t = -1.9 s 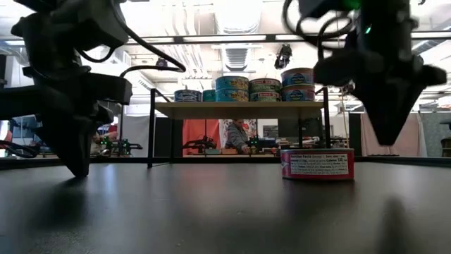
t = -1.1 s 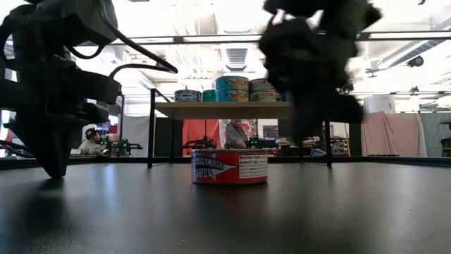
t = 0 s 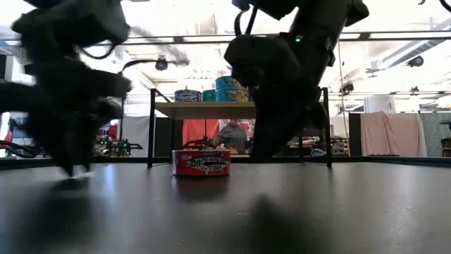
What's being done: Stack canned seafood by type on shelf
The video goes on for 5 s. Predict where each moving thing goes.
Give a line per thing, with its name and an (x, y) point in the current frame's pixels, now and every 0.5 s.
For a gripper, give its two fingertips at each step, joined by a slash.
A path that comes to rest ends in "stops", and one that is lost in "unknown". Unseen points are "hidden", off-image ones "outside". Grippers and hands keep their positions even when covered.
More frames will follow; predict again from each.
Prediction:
red tuna can: (201, 163) (201, 163) (201, 163) (198, 163) (198, 163) (198, 162) (183, 113) (180, 79) (183, 80) (184, 83) (186, 87)
left gripper: (71, 176)/(88, 171) (123, 158)/(141, 157) (160, 171)/(163, 165) (178, 176)/(174, 168) (191, 176)/(184, 169) (210, 176)/(196, 170) (198, 124)/(189, 118) (195, 87)/(187, 82) (197, 86)/(187, 83) (198, 90)/(187, 86) (199, 94)/(186, 90)
right gripper: (259, 162)/(253, 158) (265, 164)/(249, 157) (248, 172)/(242, 167) (228, 175)/(221, 169) (225, 175)/(214, 169) (223, 176)/(214, 170) (218, 117)/(207, 101) (206, 58)/(193, 43) (187, 64)/(179, 57) (182, 78)/(176, 75) (181, 82)/(176, 77)

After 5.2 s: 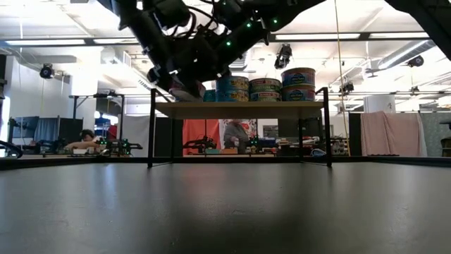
left gripper: (198, 97)/(185, 92) (193, 100)/(182, 95) (190, 99)/(180, 94) (190, 97)/(179, 93) (191, 98)/(181, 94) (197, 96)/(185, 91) (195, 96)/(181, 94) (192, 88)/(176, 96) (190, 95)/(176, 97) stops
right gripper: (179, 85)/(175, 80) (185, 85)/(183, 80) (193, 83)/(192, 79) (188, 80)/(186, 75) (183, 79)/(181, 75) (185, 80)/(183, 76) (189, 82)/(187, 78) (191, 81)/(189, 76) (180, 79)/(177, 75) (174, 79)/(171, 74) (177, 81)/(174, 76)

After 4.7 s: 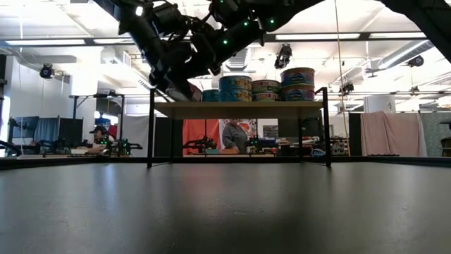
right gripper: (174, 80)/(171, 75) (180, 82)/(177, 77) (186, 84)/(183, 79) (186, 83)/(184, 78) (185, 82)/(183, 77) (185, 84)/(183, 79) (185, 86)/(183, 82) (187, 87)/(185, 84) (192, 87)/(190, 84) (184, 88)/(182, 84) (192, 79)/(191, 75)

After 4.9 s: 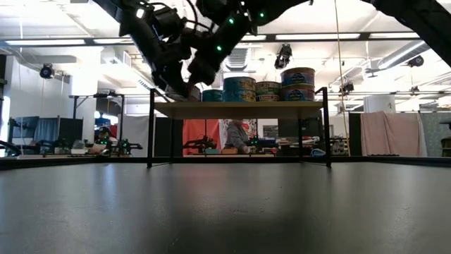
left gripper: (187, 97)/(175, 99) (188, 100)/(176, 100) (189, 101)/(177, 100) (190, 101)/(178, 100) (185, 101)/(180, 98) (184, 102)/(180, 98) (183, 103)/(179, 98) (181, 103)/(178, 98) (180, 101)/(176, 98) (179, 98)/(174, 97) (178, 95)/(173, 97)
right gripper: (188, 89)/(187, 85) (210, 40)/(208, 36) (223, 29)/(221, 26) (218, 55)/(216, 52) (202, 75)/(194, 69) (199, 73)/(187, 71) (192, 81)/(185, 80) (187, 86)/(183, 83) stops

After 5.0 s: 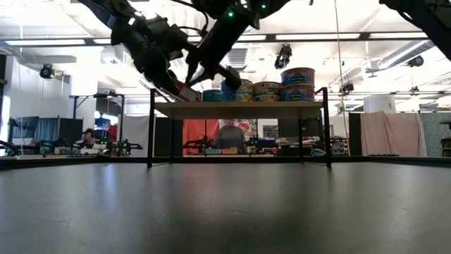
left gripper: (178, 95)/(173, 97) (178, 96)/(172, 97) (178, 97)/(171, 97) (181, 99)/(173, 97) (186, 99)/(177, 97) (184, 96)/(175, 95) (182, 97)/(173, 96) (179, 98)/(171, 97) (175, 100)/(168, 98) (176, 99)/(169, 98) (179, 93)/(170, 95)
right gripper: (189, 85)/(186, 83) (189, 76)/(186, 74) (188, 66)/(185, 64) (183, 88)/(181, 85) (178, 91)/(176, 87) (178, 85)/(176, 82) (180, 86)/(177, 83) (182, 89)/(180, 86) (176, 90)/(174, 87) (174, 89)/(172, 86) (179, 84)/(177, 81)

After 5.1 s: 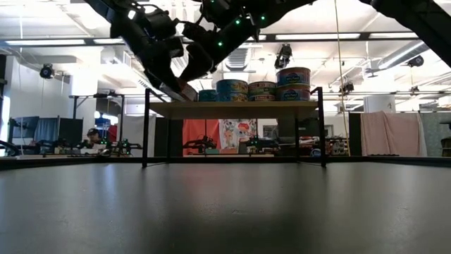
red tuna can: (178, 90) (171, 89) (168, 89) (168, 83) (167, 64) (170, 27) (173, 4) (177, 5) (180, 5) (174, 36) (173, 75)
left gripper: (179, 92)/(171, 95) (171, 92)/(163, 95) (169, 93)/(161, 95) (168, 80)/(163, 89) (169, 57)/(162, 72) (173, 15)/(166, 40) (168, 0)/(162, 16) (144, 0)/(139, 9) (120, 0)/(116, 3) (110, 11)/(107, 12) (111, 25)/(109, 26)
right gripper: (180, 83)/(178, 80) (185, 91)/(183, 87) (181, 92)/(179, 88) (185, 102)/(182, 99) (192, 67)/(189, 65) (189, 21)/(186, 20) (182, 2)/(176, 0) (183, 10)/(177, 0) (184, 18)/(179, 0) (179, 49)/(171, 29) (178, 81)/(169, 68)

